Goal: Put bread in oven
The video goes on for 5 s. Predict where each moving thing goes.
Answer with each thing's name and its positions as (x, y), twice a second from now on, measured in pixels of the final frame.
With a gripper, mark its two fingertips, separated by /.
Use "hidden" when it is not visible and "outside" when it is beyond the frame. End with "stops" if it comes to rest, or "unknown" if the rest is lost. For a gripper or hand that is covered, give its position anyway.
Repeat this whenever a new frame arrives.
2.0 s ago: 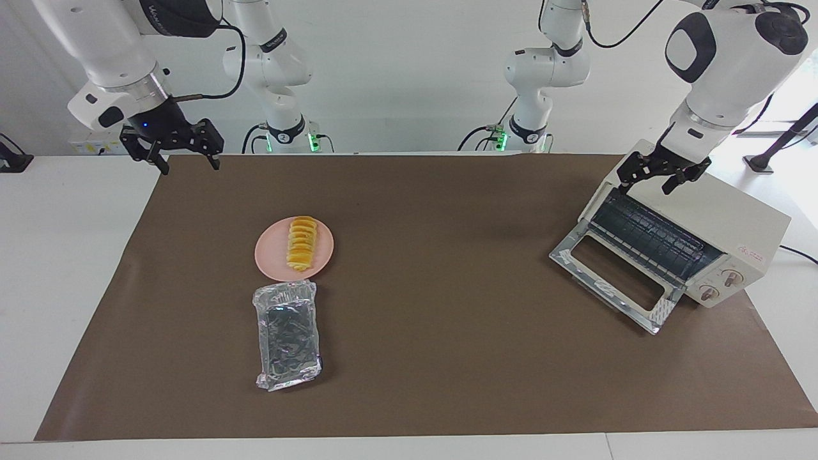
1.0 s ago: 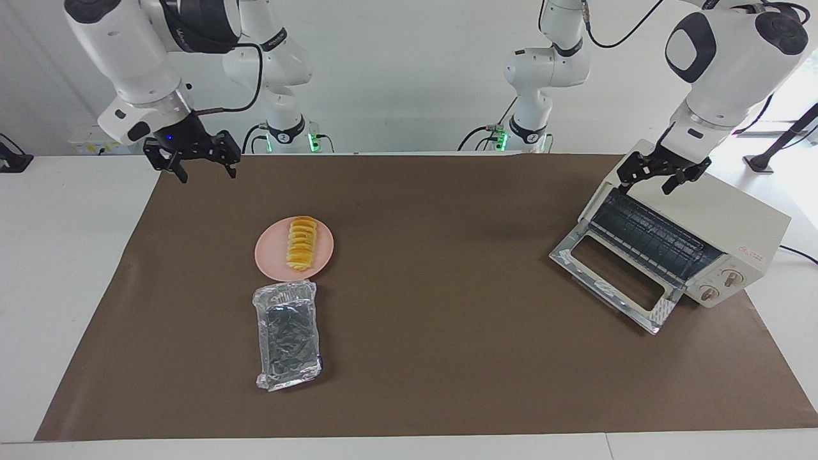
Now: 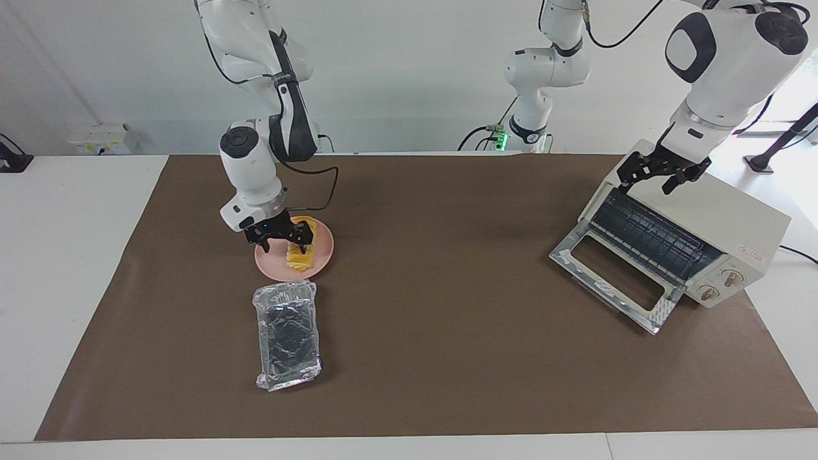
yellow bread loaf: (302, 243) (302, 243) (302, 243) (302, 243) (297, 243) (277, 244) (270, 282) (281, 316) (288, 334) (289, 341) (288, 344)
robot's right gripper: (268, 250)/(302, 252) (277, 252)/(311, 253) (283, 251)/(316, 251) (293, 255)/(307, 254) (295, 254)/(300, 253) (273, 257)/(277, 257) (267, 295)/(272, 295) (278, 337)/(283, 336) (283, 351)/(288, 350) (273, 350)/(295, 345) (244, 344)/(283, 338)

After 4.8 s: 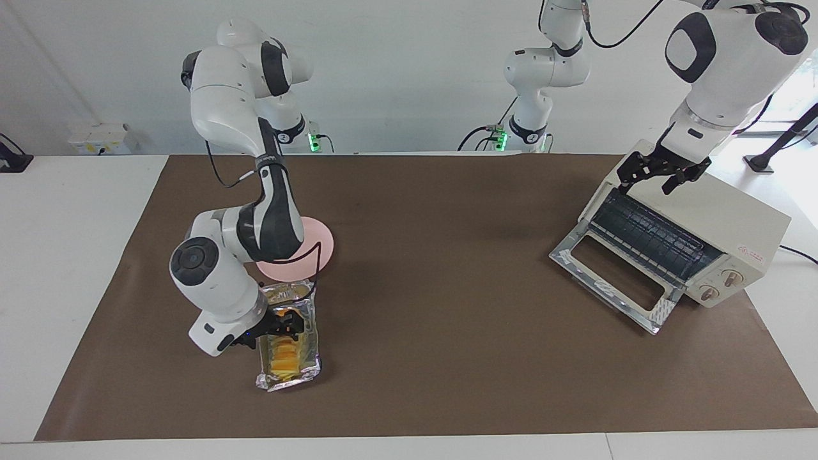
yellow bread loaf: (288, 344) (288, 344) (281, 343) (284, 342) (293, 328) (360, 296) (426, 275) (445, 268) stops
foil baking tray: (288, 335) (288, 335) (285, 335) (285, 335) (293, 320) (364, 287) (433, 265) (453, 257) stops
robot's left gripper: (625, 192)/(666, 190) (625, 192)/(666, 190) (625, 192)/(666, 190) (622, 192)/(663, 191) (623, 192)/(664, 191) (621, 192)/(662, 191) (624, 192)/(665, 192) (626, 194)/(667, 193) (627, 195)/(668, 194) (624, 199)/(666, 196) (556, 214)/(596, 209)
robot's right gripper: (256, 345)/(294, 338) (240, 345)/(276, 340) (252, 350)/(270, 346) (261, 347)/(262, 347) (262, 333)/(263, 333) (328, 297)/(329, 297) (416, 271)/(417, 271) (425, 266)/(426, 266) (426, 265)/(426, 264) (407, 267)/(433, 262) (328, 264)/(367, 263)

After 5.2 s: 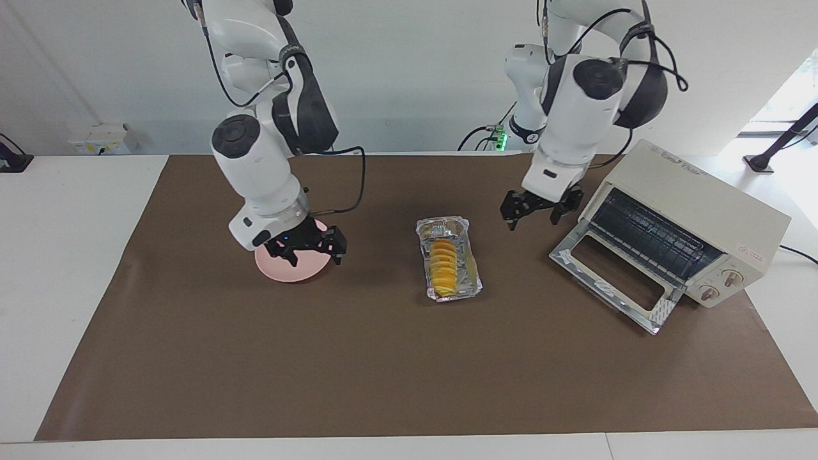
yellow bread loaf: (444, 267) (444, 267) (444, 267) (444, 267) (444, 267) (451, 268) (500, 275) (574, 279) (608, 265) (623, 256) (635, 249)
foil baking tray: (449, 258) (449, 258) (449, 258) (449, 258) (449, 258) (455, 259) (504, 265) (573, 266) (614, 261) (630, 253) (642, 244)
robot's left gripper: (511, 229)/(550, 223) (430, 251)/(466, 245) (412, 259)/(443, 253) (413, 260)/(438, 256) (416, 259)/(431, 257) (425, 258)/(426, 258) (471, 268)/(472, 268) (550, 280)/(551, 280) (593, 272)/(594, 271) (604, 265)/(604, 264) (615, 256)/(616, 255)
robot's right gripper: (294, 263)/(334, 262) (222, 252)/(265, 243) (194, 193)/(238, 186) (175, 173)/(222, 171) stops

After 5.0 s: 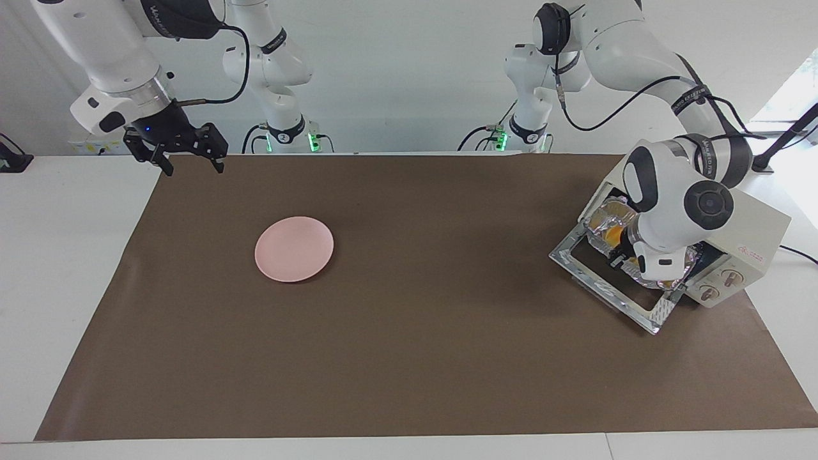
yellow bread loaf: (635, 249) (640, 244) (652, 242) stops
robot's left gripper: (615, 256)/(616, 255) (621, 250)/(621, 249) (635, 247)/(635, 247) (635, 244)/(635, 243) (628, 250)/(643, 234) (628, 261)/(652, 236) (645, 255)/(676, 235) (676, 216)/(714, 207) (667, 203)/(707, 197) (647, 205)/(689, 201) (626, 197)/(667, 196)

